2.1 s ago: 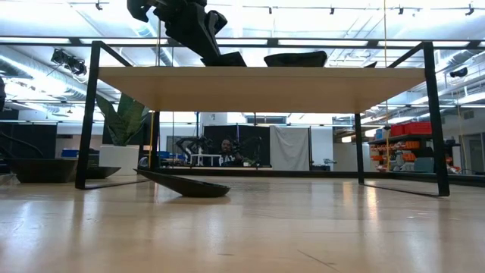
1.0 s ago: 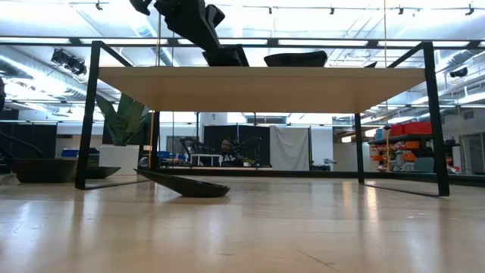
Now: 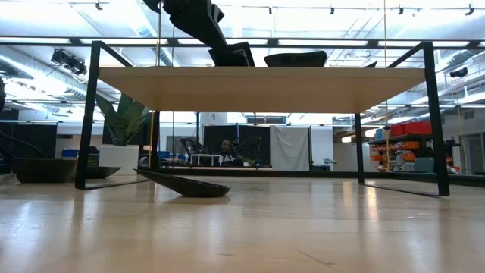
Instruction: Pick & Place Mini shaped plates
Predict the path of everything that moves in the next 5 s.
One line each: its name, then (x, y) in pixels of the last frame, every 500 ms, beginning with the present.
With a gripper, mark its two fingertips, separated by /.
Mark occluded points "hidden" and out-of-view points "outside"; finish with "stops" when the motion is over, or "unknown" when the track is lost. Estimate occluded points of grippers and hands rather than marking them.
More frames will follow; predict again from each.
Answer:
robot's left gripper: (229, 51)/(229, 51) (230, 52)/(228, 50) (213, 35)/(211, 32) (163, 43)/(162, 41) (129, 59)/(131, 57) (112, 67)/(119, 65) (101, 73)/(114, 69) (96, 102)/(109, 96) (88, 128)/(102, 124) (88, 148)/(103, 145) (96, 156)/(111, 154)

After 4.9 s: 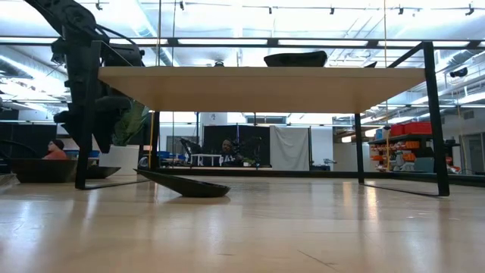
small black curved plate: (95, 172) (95, 172) (95, 172) (95, 172) (95, 172) (95, 172) (95, 172) (95, 170) (95, 168) (95, 165) (93, 148)
robot's left gripper: (94, 156)/(109, 153) (98, 155)/(112, 155) (97, 159)/(111, 161) (97, 163)/(110, 166) (100, 165)/(107, 166) (101, 165)/(107, 166) (101, 168)/(106, 170) (103, 169)/(104, 169) (103, 169)/(103, 169) (107, 158)/(107, 158) (108, 141)/(108, 141)

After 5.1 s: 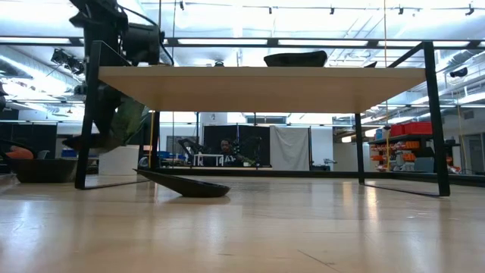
small black curved plate: (92, 143) (102, 114) (128, 68) (153, 49) (174, 40) (180, 46) (174, 46) (174, 46) (163, 68) (161, 72) (161, 72)
robot's left gripper: (108, 136)/(108, 136) (116, 105)/(116, 105) (138, 58)/(138, 58) (166, 14)/(166, 14) (184, 23)/(184, 23) (189, 25)/(189, 25) (182, 26)/(182, 26) (182, 27)/(182, 26) (177, 28)/(180, 23) (161, 24)/(164, 18) (143, 25)/(147, 21)

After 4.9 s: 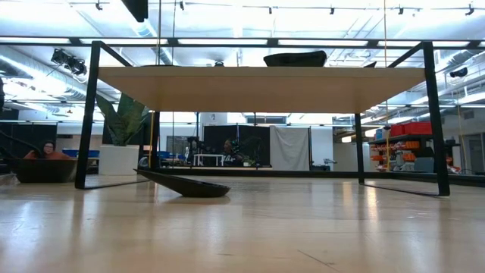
robot's left gripper: (142, 24)/(146, 21) (126, 37)/(133, 32) (79, 59)/(90, 54) (62, 81)/(63, 75) (57, 117)/(56, 113) (57, 134)/(60, 132) (57, 138)/(62, 135) (58, 142)/(70, 140) (84, 144)/(85, 140) (106, 139)/(105, 126) (113, 127)/(116, 113)

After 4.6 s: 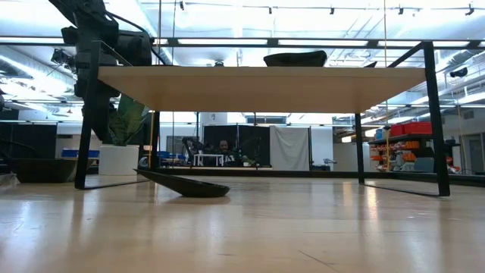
robot's left gripper: (107, 139)/(106, 127) (111, 119)/(112, 106) (99, 117)/(77, 111) (91, 138)/(68, 132) (88, 154)/(66, 147) (83, 165)/(62, 158) (81, 164)/(68, 160) (76, 155)/(64, 151) (74, 156)/(65, 151) (76, 165)/(67, 159) (74, 168)/(69, 164)

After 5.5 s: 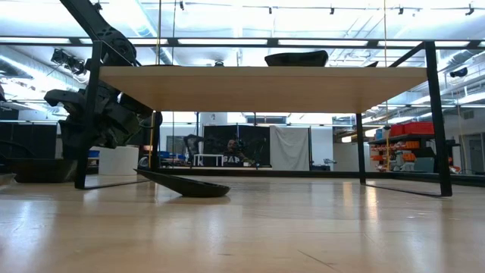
deep black square dish: (42, 170) (47, 161) (60, 134) (84, 96) (135, 51) (190, 12) (242, 0) (271, 8) (287, 28) (296, 31) (297, 33)
robot's left gripper: (72, 167)/(71, 166) (77, 155)/(77, 155) (78, 128)/(78, 128) (102, 93)/(102, 93) (140, 46)/(140, 46) (183, 11)/(184, 11) outside (254, 14)/(254, 14) (263, 33)/(263, 33) (273, 41)/(274, 41) (273, 40)/(274, 40)

